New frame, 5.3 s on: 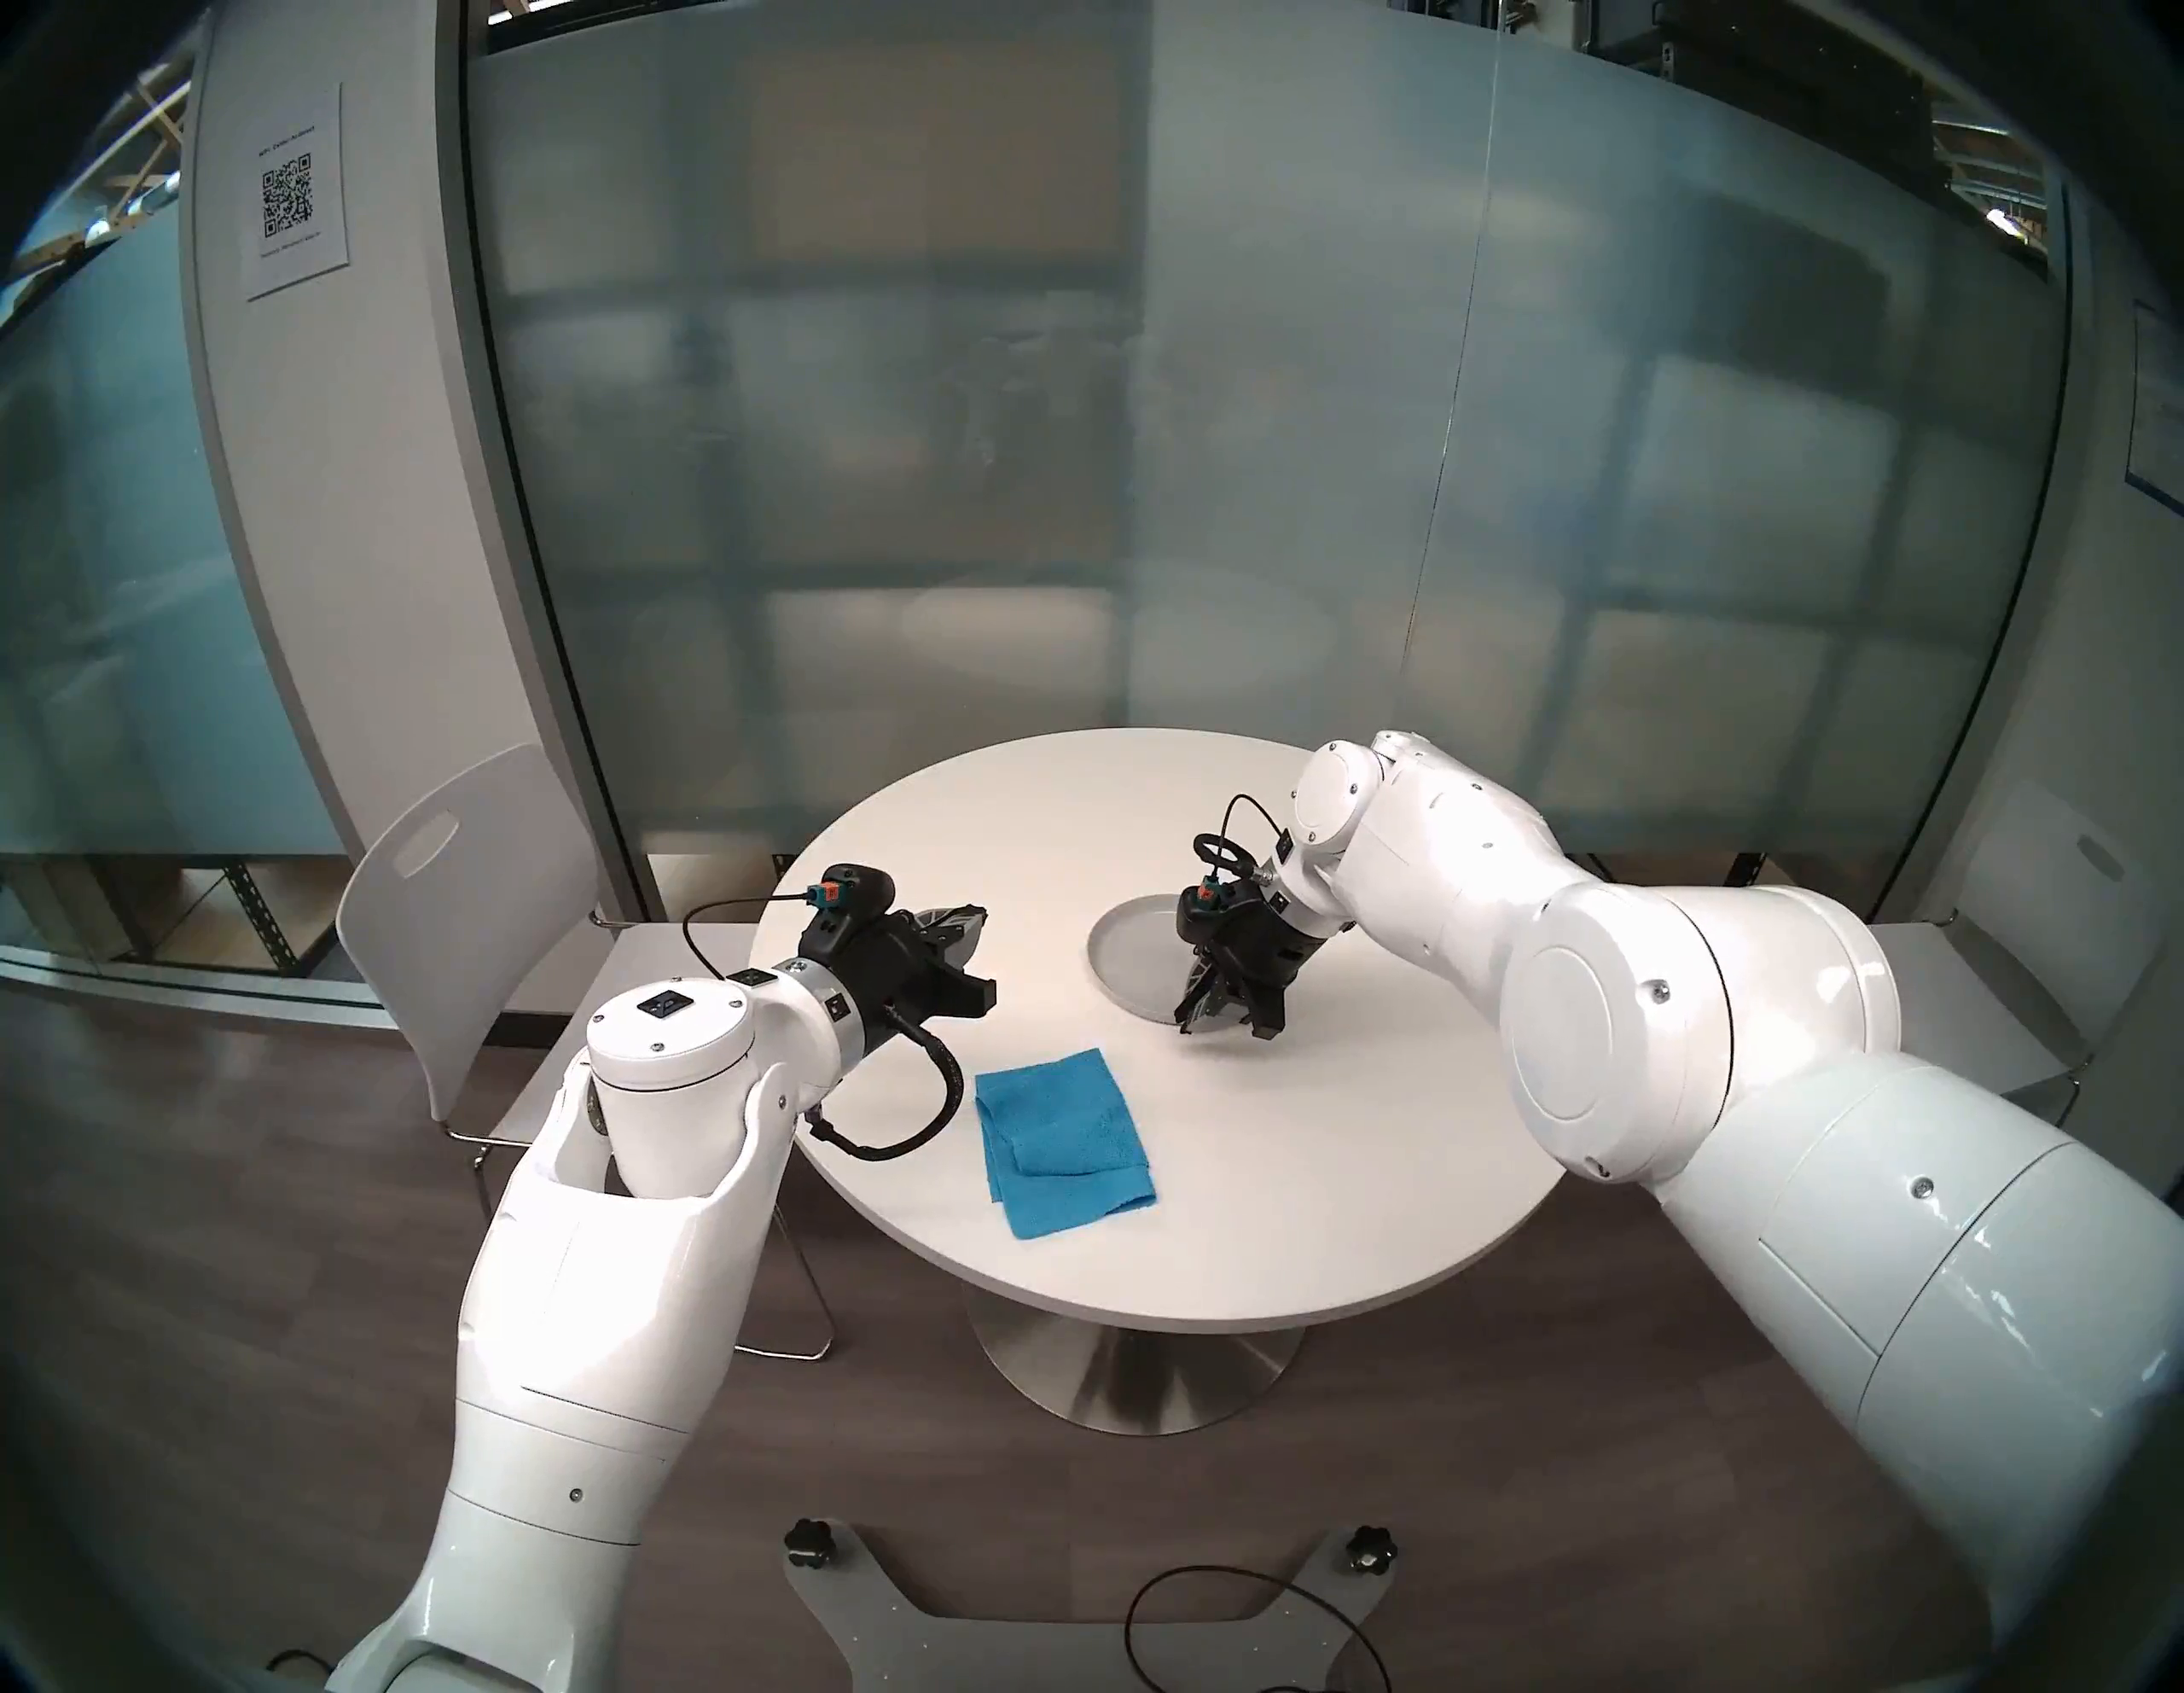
robot's right gripper: (1184, 1008)/(1189, 1032) (1187, 1013)/(1191, 1037) (1191, 1027)/(1194, 1046) (1191, 1033)/(1192, 1038) (1185, 988)/(1189, 1020) (1179, 958)/(1184, 1029) (1187, 975)/(1191, 1023) (1200, 985)/(1205, 1030) (1204, 1003)/(1207, 1030) (1201, 1011)/(1203, 1029) (1199, 1028)/(1200, 1033)

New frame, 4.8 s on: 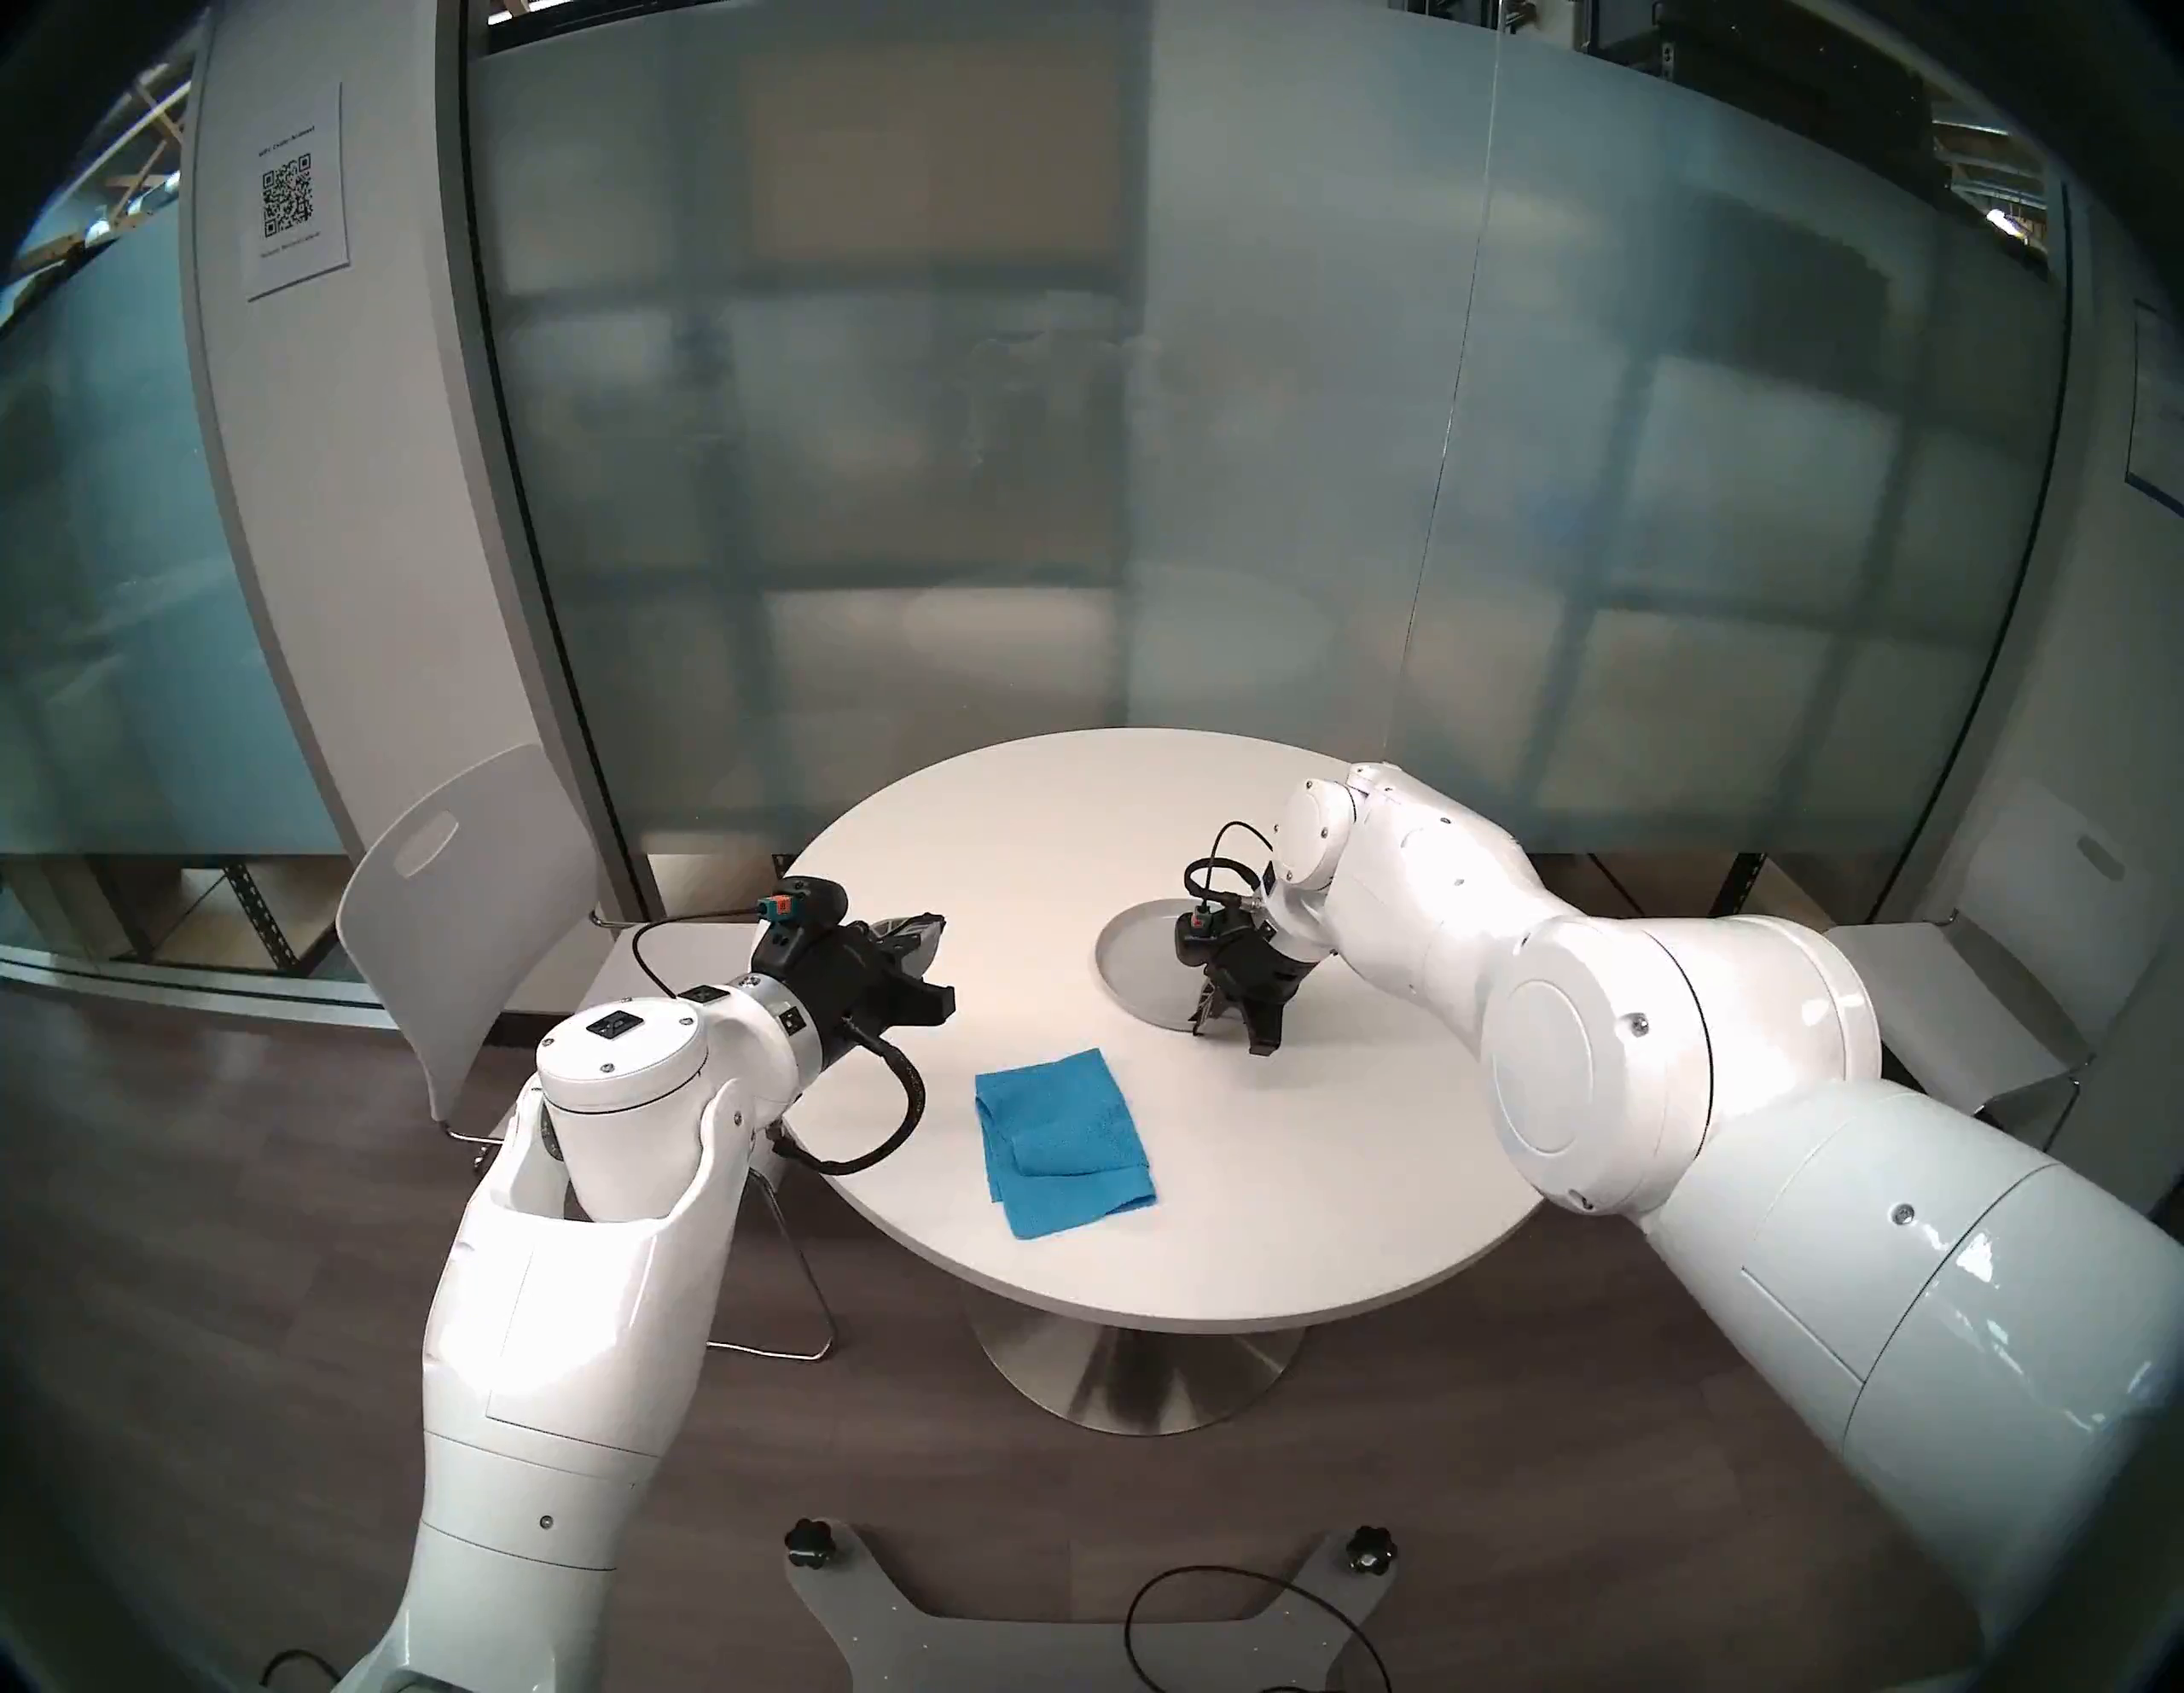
round gray plate: (1184, 966) (1181, 983) (1187, 1024) (1197, 1023) (1206, 1022) (1215, 1021) (1219, 1013) stops
robot's left gripper: (934, 915)/(945, 917) (936, 917)/(947, 919) (948, 929)/(960, 932) (955, 929)/(967, 932) (959, 930)/(973, 933) (965, 931)/(978, 934) (968, 926)/(982, 930) (978, 925)/(993, 929) stops
robot's right gripper: (1200, 1021)/(1201, 1028) (1209, 1044)/(1210, 1047) (1235, 1087)/(1237, 1090) (1253, 1095)/(1254, 1098) (1264, 1087)/(1265, 1090) (1272, 1079)/(1273, 1082) (1268, 1069)/(1269, 1071) (1272, 1057)/(1273, 1060) (1265, 1058)/(1267, 1061) stops

